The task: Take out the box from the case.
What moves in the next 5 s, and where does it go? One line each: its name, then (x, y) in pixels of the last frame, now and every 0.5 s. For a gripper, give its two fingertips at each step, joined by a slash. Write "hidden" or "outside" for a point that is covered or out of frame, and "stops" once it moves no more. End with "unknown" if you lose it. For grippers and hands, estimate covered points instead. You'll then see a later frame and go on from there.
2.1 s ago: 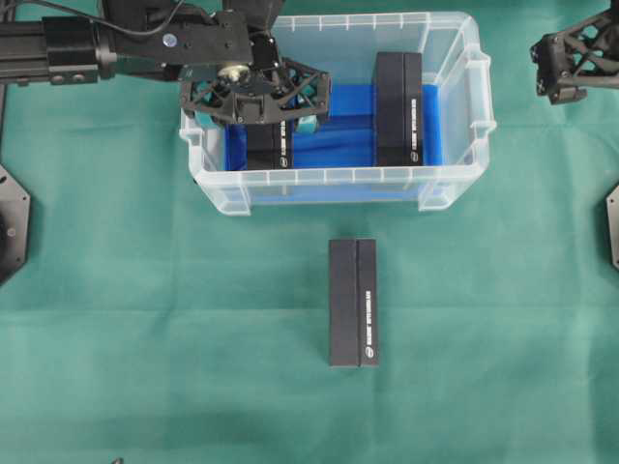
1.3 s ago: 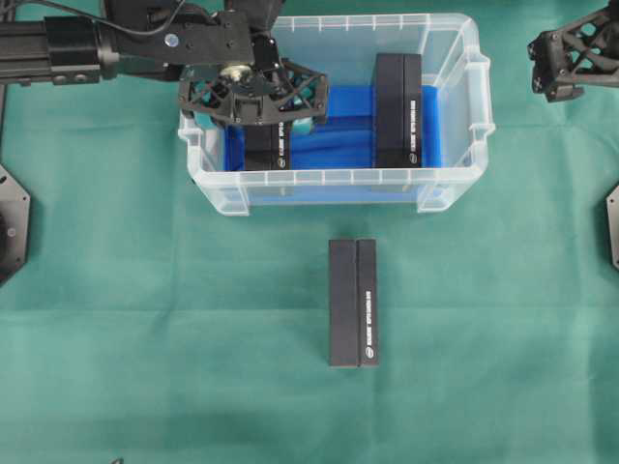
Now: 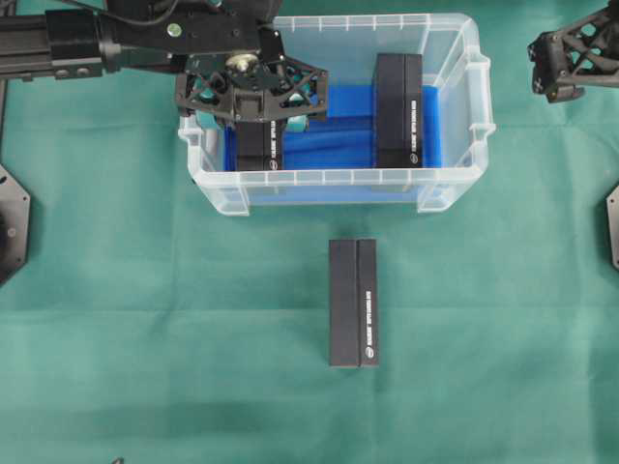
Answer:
black camera box: (261, 114) (256, 105) (251, 97) (243, 85) (240, 80) (240, 80) (240, 80) (240, 80) (235, 137) (229, 211) (223, 284)
robot's left gripper: (242, 116)/(283, 118) (246, 97)/(290, 100) (228, 67)/(277, 68) (212, 47)/(265, 47) (211, 46)/(265, 46) (211, 46)/(265, 46) (211, 46)/(265, 46) (212, 46)/(265, 46) (218, 79)/(272, 80) (210, 187)/(266, 190) (192, 268)/(248, 271)

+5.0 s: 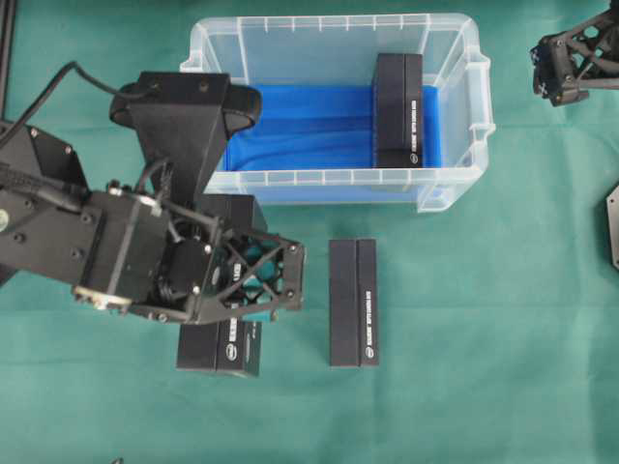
black camera box: (222, 285) (223, 285) (227, 288) (227, 291) (225, 297) (230, 302) (236, 305) stops
robot's left gripper: (192, 269)/(248, 271) (190, 273)/(247, 275) (191, 274)/(247, 277) (202, 282)/(252, 285) (202, 288)/(246, 291) (201, 294)/(243, 296) (201, 294)/(268, 297) (206, 293)/(274, 300) (202, 284)/(278, 287) (185, 268)/(268, 273) (111, 269)/(191, 279)

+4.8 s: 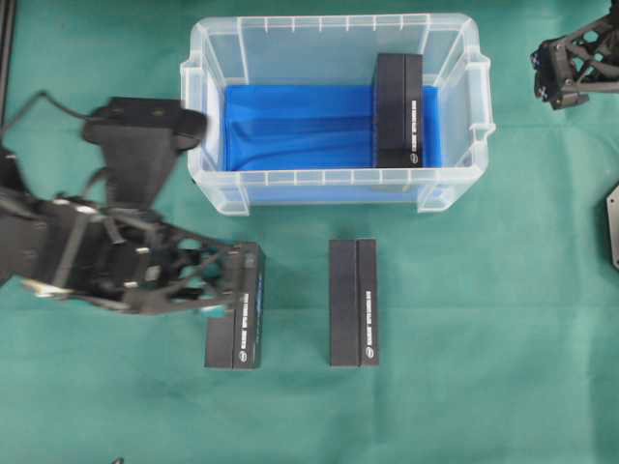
robot's left gripper: (149, 270)/(230, 277) (78, 269)/(157, 280) (58, 203)/(136, 207) (31, 99)/(108, 99) (28, 82)/(105, 83) (28, 85)/(105, 85) (28, 84)/(105, 85) (27, 87)/(104, 90) stops
robot's right gripper: (537, 82)/(603, 77) (537, 83)/(604, 78) (541, 84)/(607, 79) (540, 83)/(607, 81) (541, 81)/(608, 82) (511, 75)/(578, 76) (402, 85)/(468, 85) (374, 90)/(441, 91) stops

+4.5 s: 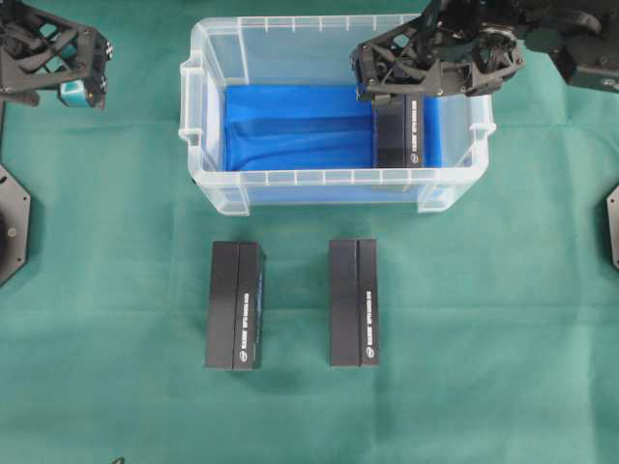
black camera box: (398, 115) (398, 115) (398, 115) (398, 115) (398, 115) (398, 115) (401, 115) (402, 115) (408, 107) (420, 91) (431, 75)
robot's right gripper: (375, 87)/(441, 87) (374, 88)/(441, 88) (372, 96)/(438, 96) (371, 103)/(434, 103) (366, 108)/(428, 108) (371, 105)/(421, 108) (373, 106)/(419, 109) (376, 105)/(422, 107) (384, 91)/(433, 94) (397, 64)/(450, 68) (405, 37)/(463, 40)

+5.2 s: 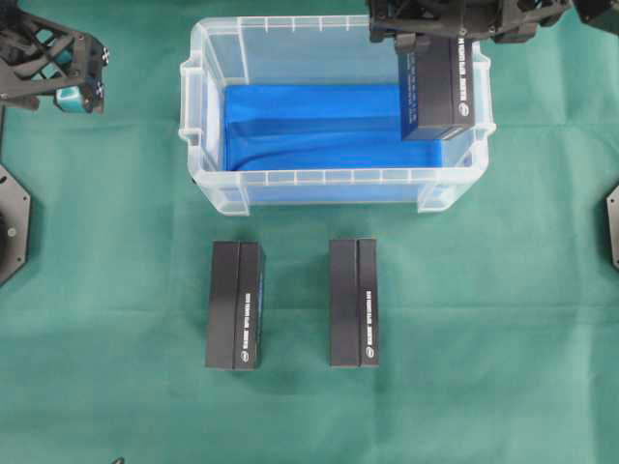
black camera box: (436, 68) (437, 66) (437, 65) (438, 105) (439, 155) (443, 222) (453, 264) (448, 306) (445, 309) (442, 311) (438, 305)
robot's right gripper: (411, 30)/(470, 32) (412, 26)/(472, 29) (412, 26)/(472, 29) (412, 27)/(472, 29) (407, 98)/(469, 96) (412, 191)/(476, 188) (426, 237)/(491, 235) (426, 284)/(483, 283) (430, 289)/(481, 289) (423, 291)/(472, 291) (415, 290)/(486, 293)

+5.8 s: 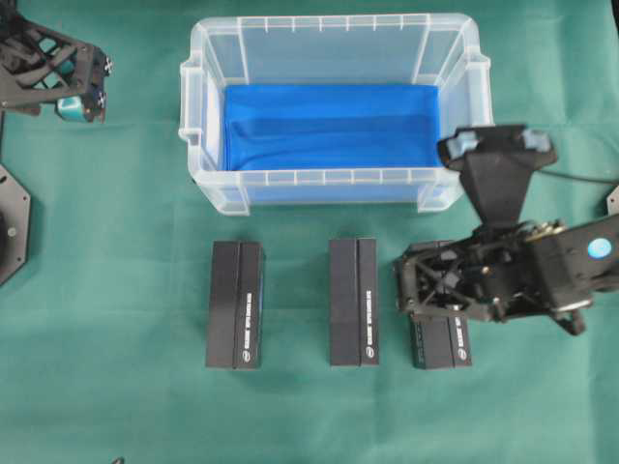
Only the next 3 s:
robot's right gripper: (421, 277)/(497, 281) (439, 262)/(524, 265) (474, 253)/(559, 258) (568, 249)/outside (556, 228)/outside (539, 129)/(617, 128) (548, 69)/outside

